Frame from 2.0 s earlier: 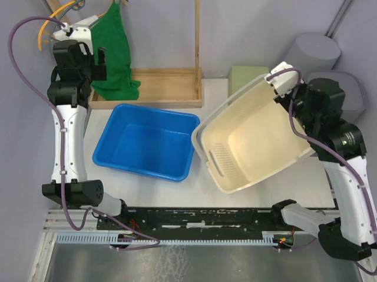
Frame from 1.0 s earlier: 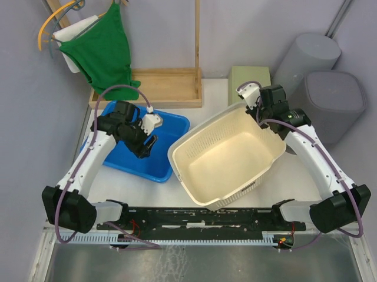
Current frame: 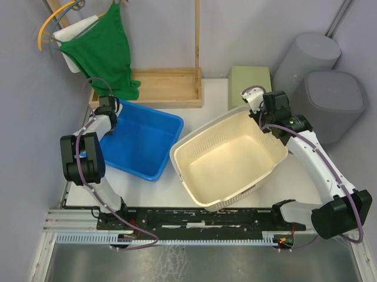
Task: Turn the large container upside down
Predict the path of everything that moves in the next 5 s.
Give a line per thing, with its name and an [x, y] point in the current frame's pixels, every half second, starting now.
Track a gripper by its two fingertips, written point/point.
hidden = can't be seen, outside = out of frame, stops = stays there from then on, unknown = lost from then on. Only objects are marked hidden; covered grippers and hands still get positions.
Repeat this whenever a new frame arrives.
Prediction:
cream laundry basket: [228, 160] [226, 160] [217, 150] [210, 136] [211, 139] [213, 142] [213, 143] [213, 143] [209, 144] stops
blue plastic tub: [131, 139] [106, 135] stops
dark gray square bin: [322, 112] [322, 112] [322, 112] [322, 112] [322, 112] [322, 112] [322, 112] [322, 112] [315, 108] [320, 110] [321, 113]
robot's left gripper: [98, 133]/[98, 133] [66, 146]/[66, 146] [62, 113]/[84, 116] [127, 128]/[140, 135] [147, 140]/[155, 142] [157, 143]/[167, 145] [156, 144]/[167, 146] [157, 144]/[168, 147] [156, 145]/[167, 147] [153, 146]/[166, 148] [153, 148]/[165, 151]
robot's right gripper: [263, 122]/[265, 121] [259, 123]/[261, 122] [253, 117]/[255, 116] [250, 109]/[252, 108] [252, 116]/[253, 115] [242, 118]/[259, 111] [267, 118]/[275, 119] [263, 124]/[268, 122] [253, 126]/[257, 121] [253, 136]/[261, 133] [253, 135]/[261, 131]

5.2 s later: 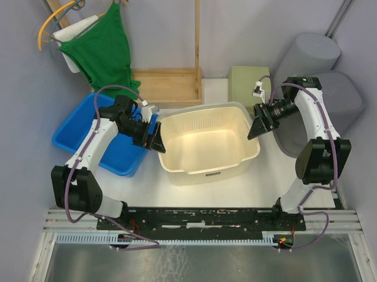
cream laundry basket: [208, 145] [203, 145] [203, 145] [203, 145] [203, 145] [203, 145] [203, 145] [224, 137] [254, 137] [255, 129] [249, 120]
robot's left gripper: [153, 148]/[165, 151] [152, 151]/[164, 154] [152, 152]/[164, 155] [152, 152]/[164, 155] [152, 152]/[164, 155] [152, 152]/[164, 155] [152, 153]/[164, 156] [160, 130]/[172, 136] [158, 112]/[172, 119] [151, 109]/[166, 117] [146, 112]/[162, 121]
robot's right gripper: [248, 137]/[254, 135] [243, 134]/[247, 134] [245, 136]/[252, 136] [243, 133]/[250, 134] [239, 123]/[244, 125] [237, 127]/[239, 129] [236, 127]/[237, 128] [243, 102]/[245, 99] [248, 122]/[252, 115] [240, 107]/[244, 99] [231, 117]/[234, 108]

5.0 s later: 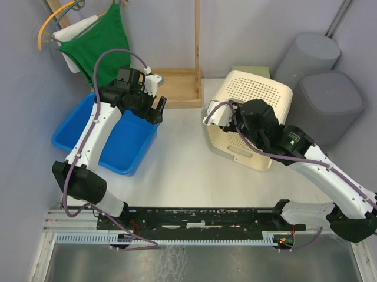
cream laundry basket: [249, 120] [247, 120] [233, 126] [232, 130] [232, 131] [233, 132] [222, 135] [212, 137] [210, 142] stops
robot's left gripper: [146, 112]/[162, 121] [143, 111]/[159, 120] [141, 111]/[158, 120] [139, 118]/[156, 127] [139, 118]/[155, 128] [138, 120]/[155, 129] [136, 125]/[153, 134] [135, 126]/[151, 136] [137, 131]/[151, 142] [152, 131]/[164, 140] [154, 110]/[168, 117]
robot's right gripper: [232, 115]/[236, 107] [233, 119]/[237, 111] [219, 153]/[219, 146] [221, 175]/[220, 166] [220, 183]/[221, 174] [212, 191]/[218, 170] [209, 204]/[209, 183] [213, 186]/[218, 170] [200, 181]/[203, 165] [205, 106]/[220, 88] [242, 115]/[256, 96]

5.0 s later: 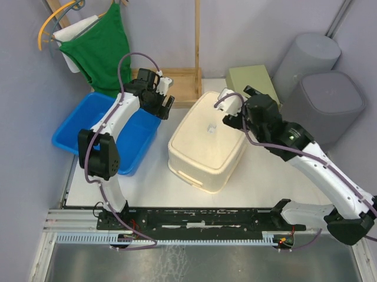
cream laundry basket: [210, 142] [216, 146] [226, 154] [228, 154] [242, 156] [255, 157] [264, 159] stops
robot's left gripper: [154, 111]/[168, 118] [173, 126]/[185, 135] [178, 140]/[188, 151] [183, 146]/[192, 156] [203, 156]/[207, 164] [219, 153]/[222, 162] [228, 158]/[230, 168] [206, 134]/[214, 150] [138, 106]/[157, 120] [91, 119]/[113, 124] [82, 134]/[103, 135]
robot's right gripper: [241, 114]/[254, 96] [261, 123]/[278, 106] [249, 141]/[262, 119] [234, 173]/[232, 150] [242, 186]/[235, 160] [242, 189]/[234, 163] [238, 182]/[230, 157] [234, 163]/[232, 138] [227, 156]/[222, 131] [190, 161]/[176, 143] [176, 156]/[162, 139]

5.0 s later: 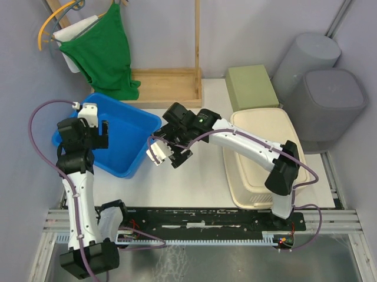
blue plastic tub: [107, 135] [107, 135] [111, 137] [122, 142] [132, 149] [135, 150] stops
robot's left gripper: [82, 134]/[103, 135] [85, 137]/[106, 137] [87, 137]/[107, 137] [87, 138]/[107, 138] [88, 139]/[107, 138] [87, 139]/[107, 138] [89, 139]/[109, 139] [115, 135]/[131, 147] [102, 127]/[111, 130] [97, 126]/[116, 131] [91, 127]/[112, 130]
robot's right gripper: [176, 156]/[162, 139] [154, 154]/[140, 139] [150, 159]/[142, 150] [162, 167]/[154, 158] [175, 177]/[166, 168] [179, 171]/[170, 161] [179, 167]/[170, 156] [198, 162]/[198, 141] [196, 152]/[196, 152] [197, 168]/[196, 147] [182, 182]/[177, 166]

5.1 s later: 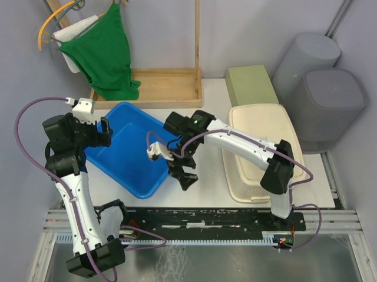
blue plastic tub: [135, 150] [135, 150] [135, 150] [151, 140] [169, 129] [167, 114] [168, 115] [173, 114] [184, 99] [170, 108] [157, 118]
robot's left gripper: [91, 127]/[112, 130] [90, 130]/[111, 132] [90, 131]/[111, 133] [83, 131]/[104, 131] [66, 132]/[88, 129] [57, 134]/[80, 129] [58, 134]/[81, 129] [73, 122]/[94, 120] [92, 114]/[112, 116] [90, 117]/[111, 119] [96, 113]/[115, 115]
robot's right gripper: [183, 190]/[176, 173] [178, 195]/[169, 176] [167, 190]/[160, 174] [155, 182]/[155, 181] [158, 168]/[158, 165] [153, 121]/[153, 120] [160, 117]/[159, 117] [180, 101]/[177, 102] [200, 79]/[197, 81] [169, 86]/[166, 89] [150, 97]/[146, 100]

